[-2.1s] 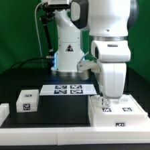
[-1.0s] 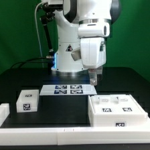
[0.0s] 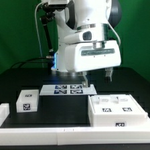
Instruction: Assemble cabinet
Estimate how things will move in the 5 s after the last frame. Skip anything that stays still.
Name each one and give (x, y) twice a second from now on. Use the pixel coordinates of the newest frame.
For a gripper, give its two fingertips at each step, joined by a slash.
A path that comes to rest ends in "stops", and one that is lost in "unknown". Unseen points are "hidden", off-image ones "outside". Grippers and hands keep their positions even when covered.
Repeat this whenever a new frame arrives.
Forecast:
white cabinet body with two doors: (117, 112) (117, 112) (117, 112) (117, 112) (116, 112) (113, 111) (109, 111) (106, 110) (105, 105) (104, 101) (104, 100)
gripper: (88, 87)/(107, 83) (89, 89)/(113, 85) (92, 100)/(119, 97) (89, 103)/(116, 101) (91, 109)/(118, 106) (92, 112)/(115, 109) (103, 111)/(105, 110) (97, 106)/(97, 106) (96, 88)/(96, 88) (99, 79)/(99, 79) (100, 73)/(100, 73)

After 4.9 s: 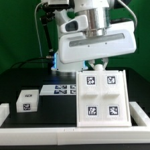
white cabinet body with two doors: (103, 99) (105, 103) stops
white rectangular cabinet top: (28, 101) (28, 101) (28, 101) (28, 101) (28, 101) (28, 101) (28, 101) (28, 101) (28, 101) (29, 99) (36, 91)
gripper: (100, 76)/(100, 76) (102, 68)/(102, 68) (102, 68)/(102, 68) (74, 81)/(92, 78) (32, 86)/(58, 82) (25, 86)/(52, 83) (16, 89)/(43, 87) (14, 97)/(40, 94) (15, 101)/(41, 99) (19, 101)/(37, 99) (26, 92)/(44, 90)

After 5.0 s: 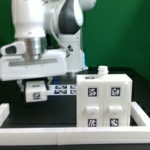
white rectangular cabinet top: (36, 91) (54, 64) (76, 59) (85, 58) (98, 61) (106, 63) (105, 66) (105, 66) (105, 66) (104, 66) (103, 66)
gripper: (26, 92)/(44, 90) (45, 63)/(64, 61) (74, 58)/(97, 56) (74, 59)/(97, 57) (87, 63)/(111, 60) (91, 65)/(115, 62) (90, 68)/(114, 65) (91, 68)/(115, 65) (91, 68)/(115, 65) (92, 68)/(117, 65) (96, 68)/(118, 65)

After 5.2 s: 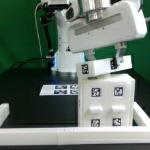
white rectangular cabinet top: (104, 66) (107, 66) (109, 66) (108, 66) stops
gripper: (97, 68)/(117, 65) (103, 68)/(113, 66) (109, 67)/(112, 67) (109, 66)/(111, 67) (109, 52)/(112, 49) (107, 52)/(118, 47) (99, 52)/(122, 43) (95, 53)/(129, 46) (96, 52)/(130, 47) (100, 54)/(125, 51) (105, 58)/(118, 55)

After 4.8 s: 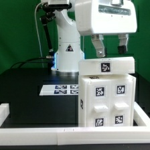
white cabinet body with two doors: (107, 102) (107, 102) (107, 102) (106, 102) (107, 102) (107, 102) (109, 102) (111, 102) (114, 101) stops
white rectangular cabinet top: (107, 66) (107, 66) (106, 66) (106, 66) (108, 67) (110, 67) (111, 67) (113, 66) (115, 66) stops
gripper: (104, 56)/(121, 53) (107, 60)/(113, 58) (105, 66)/(110, 63) (105, 66)/(110, 64) (98, 67)/(114, 64) (96, 67)/(118, 64) (95, 67)/(120, 64) (102, 67)/(123, 63) (107, 66)/(122, 63) (105, 62)/(126, 57) (104, 53)/(127, 46)

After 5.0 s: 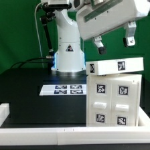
white cabinet body with two doors: (113, 102) (113, 102) (113, 102) (113, 102) (113, 102) (113, 102) (113, 102) (112, 102) stops
gripper: (104, 53)/(127, 46) (101, 54)/(136, 47) (100, 54)/(136, 48) (105, 52)/(131, 50) (109, 51)/(124, 51) (120, 56)/(113, 57) (122, 60)/(107, 60) (120, 68)/(107, 67) (117, 68)/(108, 67) (110, 68)/(111, 67) (106, 68)/(118, 67)

